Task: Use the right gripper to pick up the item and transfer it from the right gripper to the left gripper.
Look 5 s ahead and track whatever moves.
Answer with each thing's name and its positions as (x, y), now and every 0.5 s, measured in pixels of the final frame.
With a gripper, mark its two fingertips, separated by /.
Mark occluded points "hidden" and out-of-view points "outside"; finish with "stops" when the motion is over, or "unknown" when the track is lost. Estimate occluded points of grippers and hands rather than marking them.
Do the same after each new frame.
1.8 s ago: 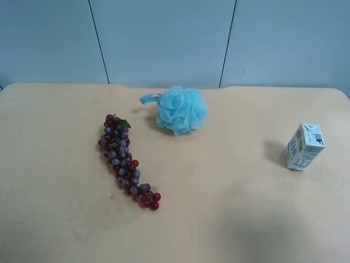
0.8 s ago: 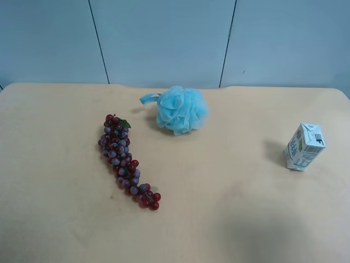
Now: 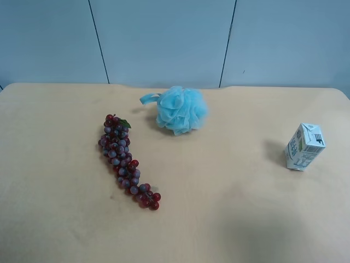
right gripper: outside outside (335, 105)/(349, 114) (308, 125)/(349, 134) (306, 136)/(349, 144) (292, 139)/(338, 147) (285, 140)/(331, 149) (283, 142)/(327, 151) (280, 145)/(323, 153) (281, 147)/(320, 153) (287, 148)/(316, 153)

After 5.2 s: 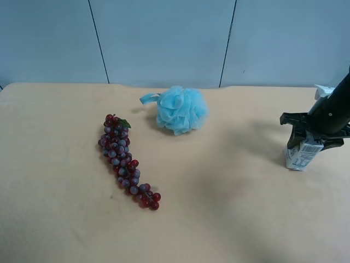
blue and white milk carton: (305, 147) (303, 148) (304, 149) (302, 125) (275, 111) (258, 98) (218, 102) (198, 109) (194, 110) (191, 109) (189, 108)
right gripper: (289, 148)/(314, 152) (292, 150)/(312, 152) (292, 151)/(312, 153) (290, 125)/(307, 129) (265, 106)/(279, 115) (249, 90)/(261, 104) (211, 93)/(221, 108) (193, 100)/(201, 115) (189, 101)/(197, 116) (186, 100)/(195, 115) (184, 99)/(192, 114)

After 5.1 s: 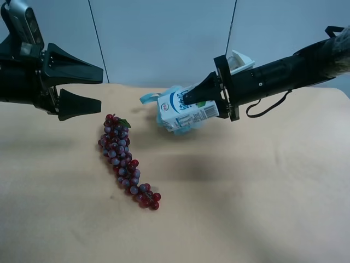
blue and white milk carton: (188, 107) (171, 103) (162, 100) (161, 98) (159, 97) (159, 96) (159, 95) (159, 94) (159, 93) (161, 95) (161, 96)
left gripper: (102, 76)/(101, 106) (119, 88)/(116, 118) (132, 91)/(128, 122) (142, 88)/(137, 119) (151, 85)/(146, 117) (151, 87)/(145, 113) (150, 88)/(145, 110) (150, 88)/(144, 108) (150, 87)/(144, 106) stops
right gripper: (183, 99)/(191, 114) (166, 94)/(174, 109) (157, 91)/(165, 106) (156, 89)/(163, 105) (154, 88)/(162, 104) (154, 87)/(162, 103) (154, 87)/(162, 102) (155, 87)/(162, 102) (154, 86)/(162, 102) (151, 80)/(165, 108) (154, 94)/(170, 118)

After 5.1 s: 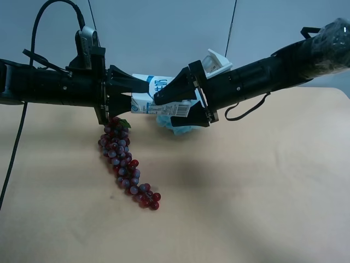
blue and white milk carton: (161, 96) (161, 95) (161, 95) (161, 94) (161, 95) (160, 96) (160, 96) (160, 96) (158, 97) (154, 98) (151, 100)
left gripper: (149, 87)/(144, 104) (149, 86)/(143, 103) (149, 85)/(143, 102) (148, 85)/(143, 102) (148, 86)/(143, 102) (148, 87)/(143, 104) (148, 87)/(143, 104) (148, 87)/(143, 104) (146, 88)/(140, 104) (142, 89)/(137, 105) (139, 91)/(133, 106)
right gripper: (155, 99)/(171, 121) (166, 125)/(185, 139) (198, 138)/(223, 139) (249, 119)/(286, 108) (302, 117)/(328, 105) (345, 125)/(349, 118) outside outside outside outside outside

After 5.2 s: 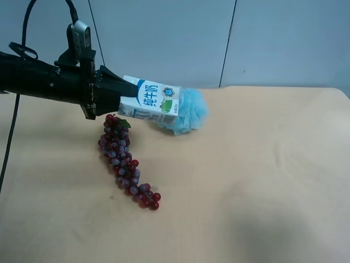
blue and white milk carton: (149, 100) (102, 91) (56, 102) (60, 109) (64, 114) (67, 119) (68, 122) (69, 125) stops
left gripper: (137, 91)/(131, 106) (96, 83)/(86, 91) (58, 97)/(45, 100) (64, 105)/(50, 106) (68, 110)/(54, 111) (72, 115)/(55, 115) (75, 120)/(50, 117) (75, 120)/(42, 116) (56, 91)/(17, 85) (43, 73)/(0, 66) outside

